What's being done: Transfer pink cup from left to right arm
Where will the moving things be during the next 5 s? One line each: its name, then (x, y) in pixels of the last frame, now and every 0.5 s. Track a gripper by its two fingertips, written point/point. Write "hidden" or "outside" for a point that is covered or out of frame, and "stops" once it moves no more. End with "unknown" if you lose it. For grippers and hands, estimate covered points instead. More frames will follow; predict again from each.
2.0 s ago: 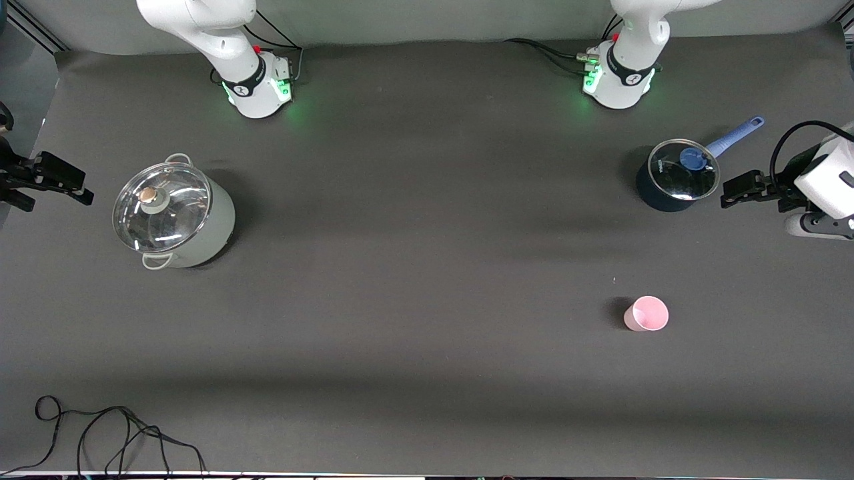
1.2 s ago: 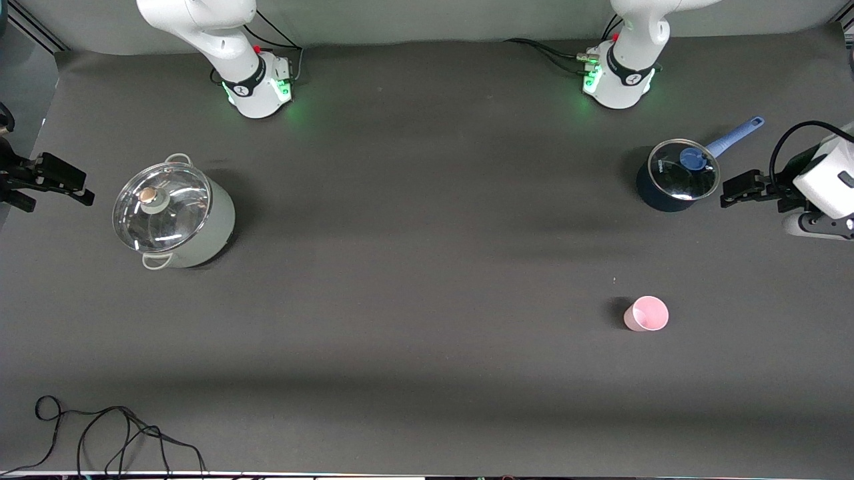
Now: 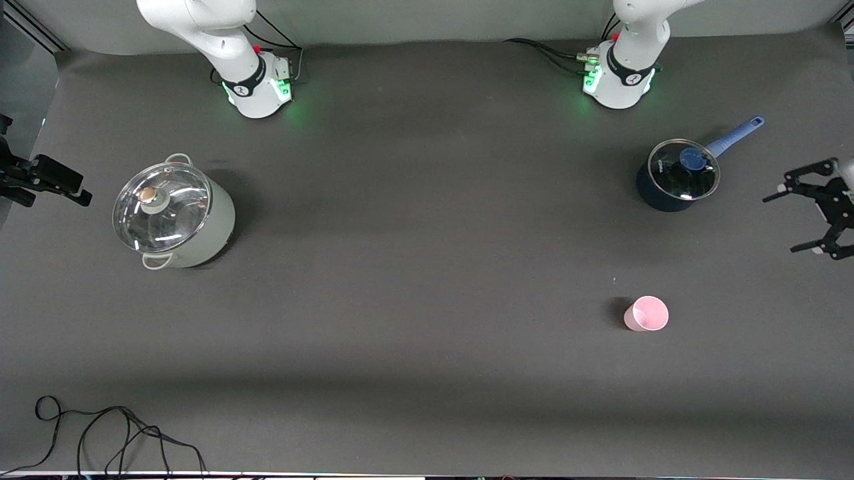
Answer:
pink cup: (646, 313) (646, 313) (646, 313) (646, 313) (646, 313) (645, 313) (637, 315) (598, 325) (549, 339) (492, 340) (435, 321)
robot's left gripper: (766, 203)/(791, 249) (746, 232)/(757, 275) (702, 258)/(710, 295) (667, 278)/(678, 313) (645, 291)/(657, 326) (631, 298)/(644, 334) (620, 308)/(629, 333) (590, 314)/(596, 340) (526, 332)/(535, 361) (471, 345)/(485, 376) (416, 325)/(434, 357)
robot's right gripper: (35, 202)/(87, 201) (32, 201)/(85, 201) (34, 201)/(87, 201) (32, 201)/(85, 200) (26, 197)/(79, 196) (36, 189)/(90, 186) (50, 209)/(102, 206) (53, 211)/(105, 208) (54, 211)/(105, 208) (48, 209)/(97, 213) (55, 199)/(101, 210)

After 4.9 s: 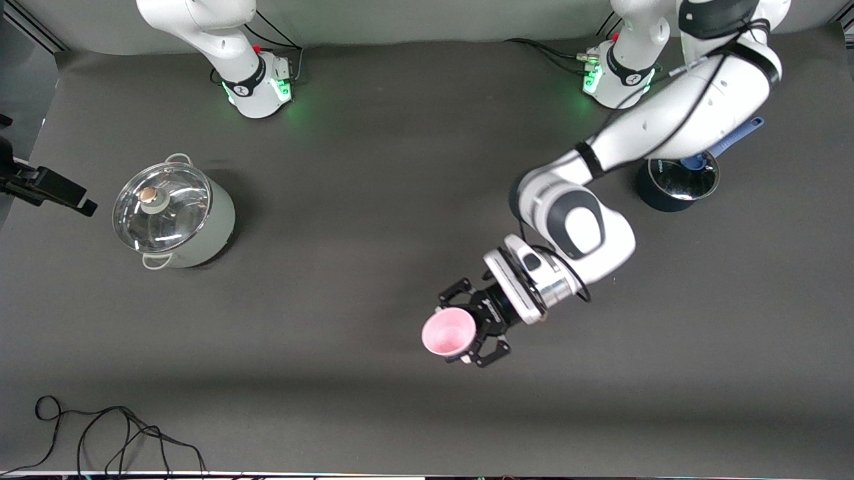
pink cup: (448, 333) (395, 286) (340, 232) (328, 221) stops
robot's left gripper: (427, 333)/(445, 364) (373, 288)/(395, 319) (316, 233)/(337, 264) (307, 224)/(327, 256) stops
robot's right gripper: (45, 202)/(92, 211) (91, 192)/(131, 210) (105, 187)/(141, 208) (104, 187)/(138, 210) (166, 176)/(198, 206) (257, 150)/(296, 178) (262, 161)/(297, 193) (279, 178)/(314, 209) (285, 184)/(318, 212) (294, 191)/(320, 214) (305, 204)/(313, 210)

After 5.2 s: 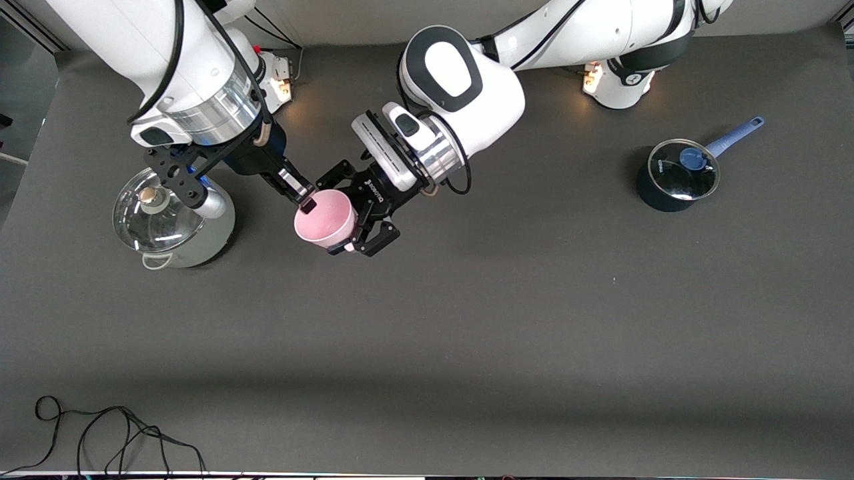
pink cup: (326, 220) (326, 222) (309, 240) (213, 273) (65, 283) (48, 274) (103, 311) (142, 332) (167, 340) stops
robot's left gripper: (306, 224)/(326, 255) (307, 225)/(328, 258) (311, 222)/(342, 267) (356, 275)/(386, 320) (454, 302)/(468, 353) (564, 222)/(554, 271) (630, 146)/(634, 200) (666, 131)/(711, 168) (694, 168)/(754, 175) (706, 192)/(765, 197) (706, 193)/(764, 198)
robot's right gripper: (309, 207)/(310, 208) (309, 207)/(310, 208) (297, 219)/(298, 220) (202, 272)/(203, 273) (29, 277)/(30, 277) (10, 267)/(12, 267) (74, 312)/(76, 312) (129, 339)/(130, 339) (148, 342)/(148, 342) (140, 344)/(153, 342) (99, 347)/(138, 343)

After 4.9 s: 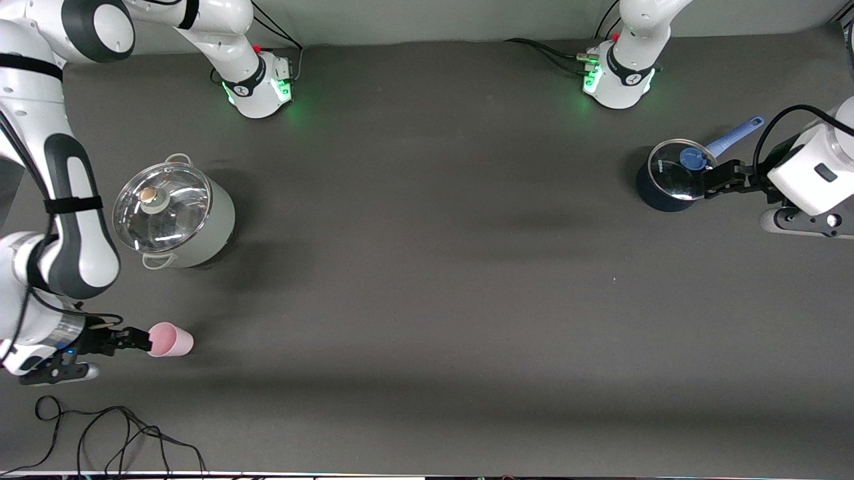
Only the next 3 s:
robot's left gripper: (708, 193)/(766, 198) (696, 191)/(754, 197) (695, 198)/(754, 200) (700, 198)/(759, 199) (694, 199)/(752, 201) (698, 209)/(756, 214) (682, 212)/(737, 219)
robot's right gripper: (114, 351)/(148, 347) (40, 304)/(86, 303) (32, 264)/(80, 267) (33, 246)/(85, 248) (21, 230)/(75, 233) (31, 219)/(84, 221) (43, 220)/(96, 220)

